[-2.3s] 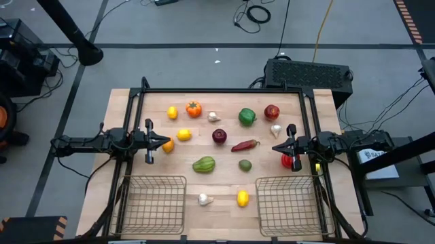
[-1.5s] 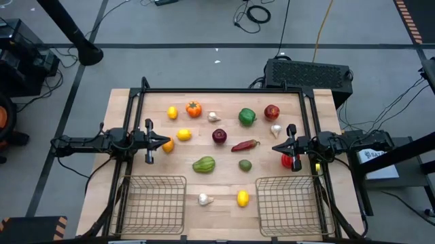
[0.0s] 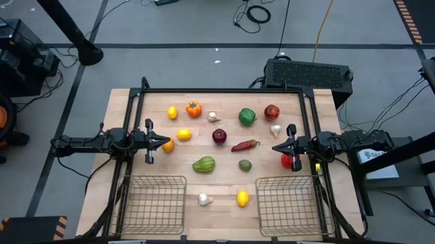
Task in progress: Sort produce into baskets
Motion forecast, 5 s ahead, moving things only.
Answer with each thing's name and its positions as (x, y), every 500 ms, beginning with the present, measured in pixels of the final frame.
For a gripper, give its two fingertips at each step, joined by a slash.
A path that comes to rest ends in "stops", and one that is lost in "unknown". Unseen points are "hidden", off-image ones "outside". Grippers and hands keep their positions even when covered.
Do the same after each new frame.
robot's right gripper: (272, 148)/(272, 148) (272, 148)/(272, 148) (272, 148)/(272, 148) (272, 148)/(272, 148) (272, 148)/(272, 148) (272, 148)/(272, 148) (272, 148)/(272, 148) (272, 148)/(272, 148) (272, 148)/(272, 148) (280, 130)/(280, 130) (268, 106)/(268, 106)

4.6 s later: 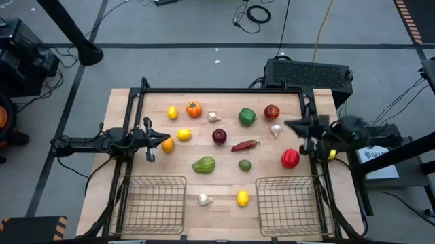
robot's left gripper: (170, 136)/(170, 137) (170, 135)/(170, 136) (170, 133)/(170, 135) (161, 114)/(161, 115) (188, 110)/(188, 112) (193, 121)/(193, 123) (187, 127)/(188, 128) (187, 127)/(190, 135) (186, 128)/(190, 136) (182, 127)/(185, 139) (181, 128)/(183, 140)
robot's right gripper: (284, 121)/(284, 121) (257, 112)/(257, 112) (241, 131)/(241, 131) (239, 126)/(239, 126) (237, 123)/(237, 123) (236, 127)/(236, 127) (235, 129)/(235, 129) (240, 130)/(240, 130) (247, 135)/(247, 135) stops

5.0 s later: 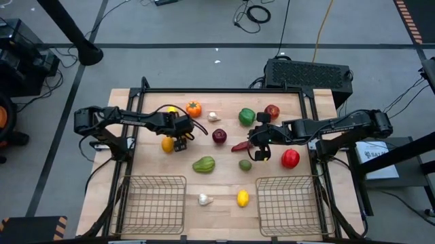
yellow lemon: (184, 135) (184, 135) (190, 132) (193, 123) (190, 112) (189, 108) (189, 115) (190, 121) (182, 148) (170, 181) (168, 198)
robot's left gripper: (181, 128)/(183, 140) (184, 129)/(186, 138) (189, 128)/(191, 138) (191, 112)/(194, 123) (185, 97)/(188, 108) (190, 106)/(192, 119) (192, 115)/(192, 128) (191, 119)/(192, 130) (182, 150)/(181, 160) (168, 181)/(167, 191) (162, 200)/(163, 210)

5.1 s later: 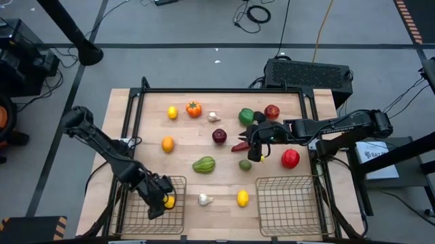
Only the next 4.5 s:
yellow lemon: (168, 201) (168, 201) (167, 201) (167, 200) (167, 200) (167, 199) (167, 198) (168, 194) stops
robot's left gripper: (163, 199)/(165, 209) (169, 192)/(171, 202) (165, 194)/(168, 209) (163, 203)/(163, 219) (171, 207)/(169, 224) (162, 232)/outside (153, 231)/(151, 242) (150, 225)/(149, 234) (152, 223)/(151, 232) (150, 225)/(149, 235)
robot's right gripper: (238, 138)/(238, 135) (238, 141)/(238, 138) (237, 146)/(237, 139) (235, 146)/(236, 138) (230, 148)/(230, 141) (224, 156)/(223, 148) stops

